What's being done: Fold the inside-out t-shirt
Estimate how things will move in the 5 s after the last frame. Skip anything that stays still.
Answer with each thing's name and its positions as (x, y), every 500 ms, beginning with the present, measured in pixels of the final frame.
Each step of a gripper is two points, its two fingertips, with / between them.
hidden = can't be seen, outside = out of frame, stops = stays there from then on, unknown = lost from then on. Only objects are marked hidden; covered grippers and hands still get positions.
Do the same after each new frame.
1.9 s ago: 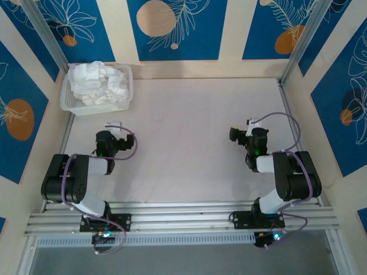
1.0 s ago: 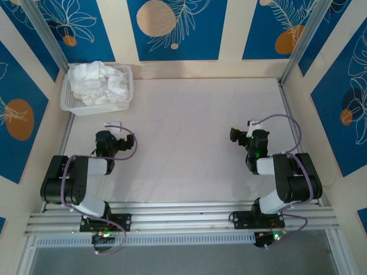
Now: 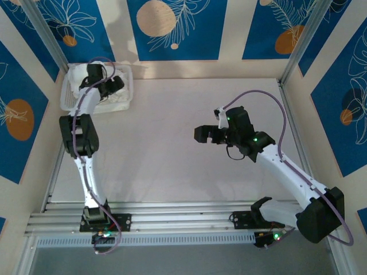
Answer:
white t-shirt: (97, 85) (138, 110) (178, 136) (202, 154) (202, 155) (202, 155) (211, 160) (210, 160) (208, 160) (207, 160) (198, 146)
robot's left gripper: (106, 93)/(120, 84) (113, 50)/(113, 50) (139, 36)/(140, 36) (144, 125)/(152, 124) (151, 139)/(161, 137) (168, 125)/(168, 125) (202, 154)/(211, 166) (153, 127)/(166, 127) (163, 139)/(175, 137) (184, 132)/(191, 129) (178, 98)/(178, 98)
robot's right gripper: (196, 132)/(213, 132) (200, 130)/(218, 130) (208, 128)/(226, 130) (215, 132)/(232, 137) (213, 149)/(213, 149) (226, 143)/(231, 146) (241, 124)/(251, 131) (206, 148)/(218, 151) (222, 142)/(222, 142) (225, 143)/(226, 144) (235, 114)/(236, 114)

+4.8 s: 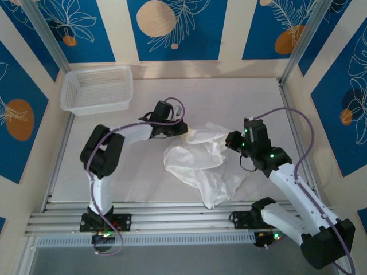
white t-shirt: (206, 159) (186, 126) (188, 136) (194, 151) (195, 152) (195, 151) (187, 139) (175, 117) (198, 133) (196, 137) (196, 139)
robot's left gripper: (188, 129)/(188, 129) (154, 77)/(154, 77) (198, 101)/(198, 101) (182, 126)/(190, 128) (165, 157)/(174, 156) (174, 153)/(174, 153) (137, 79)/(137, 79) (21, 64)/(21, 64) (85, 48)/(85, 48) (125, 74)/(136, 68) (161, 110)/(174, 120)
robot's right gripper: (229, 137)/(229, 137) (240, 102)/(240, 102) (244, 119)/(245, 119) (244, 136)/(244, 136) (238, 136)/(238, 136) (236, 135)/(236, 136) (255, 89)/(255, 89) (315, 62)/(316, 62) (286, 48)/(287, 48) (246, 64)/(254, 73) (232, 122)/(241, 130)

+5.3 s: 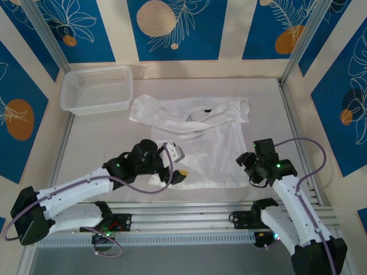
robot's left gripper: (179, 154)/(186, 171) (181, 153)/(189, 171) (181, 153)/(188, 171) (183, 155)/(190, 172) (189, 160)/(195, 178) (205, 174)/(208, 192) (216, 168)/(221, 184) (216, 169)/(220, 179) (218, 172)/(221, 180) (217, 173)/(220, 179) (210, 170)/(211, 172)
robot's right gripper: (240, 162)/(249, 172) (233, 177)/(241, 187) (235, 179)/(236, 181) (233, 178)/(236, 182) (231, 179)/(232, 180) (230, 176)/(230, 176) (231, 173)/(231, 173) stops

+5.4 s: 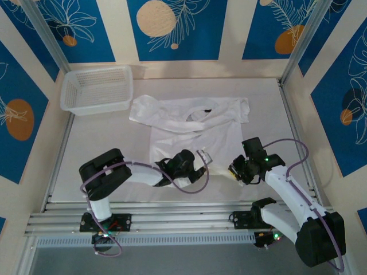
white t-shirt: (196, 138) (196, 138) (195, 137) (195, 139) (194, 141) (194, 142) stops
robot's left gripper: (205, 166)/(205, 166) (208, 169)/(208, 169) (209, 164)/(209, 164) (212, 161)/(213, 161) (211, 160)/(212, 161) (196, 139)/(196, 139) (199, 136)/(200, 136) (196, 137)/(196, 137) (190, 153)/(197, 162) (183, 150)/(195, 161) (191, 152)/(191, 152)
robot's right gripper: (231, 171)/(232, 172) (218, 167)/(222, 170) (208, 174)/(214, 182) (212, 164)/(215, 170) (216, 167)/(216, 168) (225, 187)/(225, 188) (201, 165)/(212, 165) (197, 149)/(204, 145) (210, 141)/(210, 141) (212, 142)/(213, 142) (226, 141)/(227, 141)

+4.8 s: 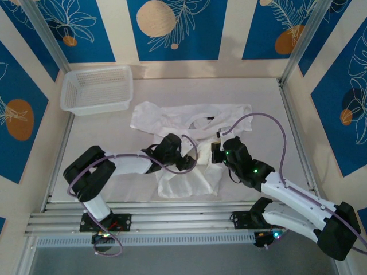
white t-shirt: (192, 145) (193, 143) (195, 141) (198, 135) (196, 132) (195, 129) (197, 130) (193, 136) (188, 142) (195, 136) (197, 141)
robot's left gripper: (189, 153)/(195, 160) (194, 143)/(194, 143) (194, 137)/(194, 137) (200, 109)/(200, 109) (204, 109)/(205, 109) (223, 100)/(223, 100) (241, 131)/(242, 131) (220, 135)/(220, 135) (190, 118)/(190, 118) (154, 142)/(157, 142) (174, 115)/(185, 120)
robot's right gripper: (214, 142)/(215, 142) (218, 147)/(228, 147) (190, 148)/(190, 148) (187, 131)/(187, 131) (201, 117)/(201, 116) (192, 136)/(193, 136) (191, 127)/(193, 128) (184, 135)/(200, 134) (197, 139)/(198, 139) (202, 127)/(202, 127) (198, 133)/(198, 133)

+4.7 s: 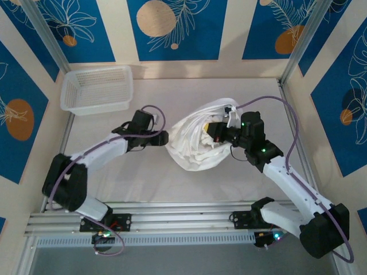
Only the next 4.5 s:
white t-shirt: (202, 135) (194, 146) (186, 149) (186, 154) (197, 155) (198, 152) (196, 153) (194, 153) (193, 154) (191, 155)
robot's left gripper: (154, 138)/(166, 138) (189, 111)/(197, 117) (178, 110)/(178, 110) (150, 127)/(162, 126) (184, 135)/(195, 139) (167, 138)/(177, 138) (186, 123)/(197, 132) (193, 124)/(193, 124) (190, 127)/(190, 127) (189, 127)/(189, 127)
robot's right gripper: (205, 125)/(206, 125) (192, 137)/(192, 137) (189, 141)/(189, 141) (205, 121)/(206, 121) (207, 119)/(207, 119) (219, 115)/(219, 116) (206, 118)/(206, 118) (212, 121)/(215, 123) (203, 135)/(211, 134) (206, 143)/(208, 144)

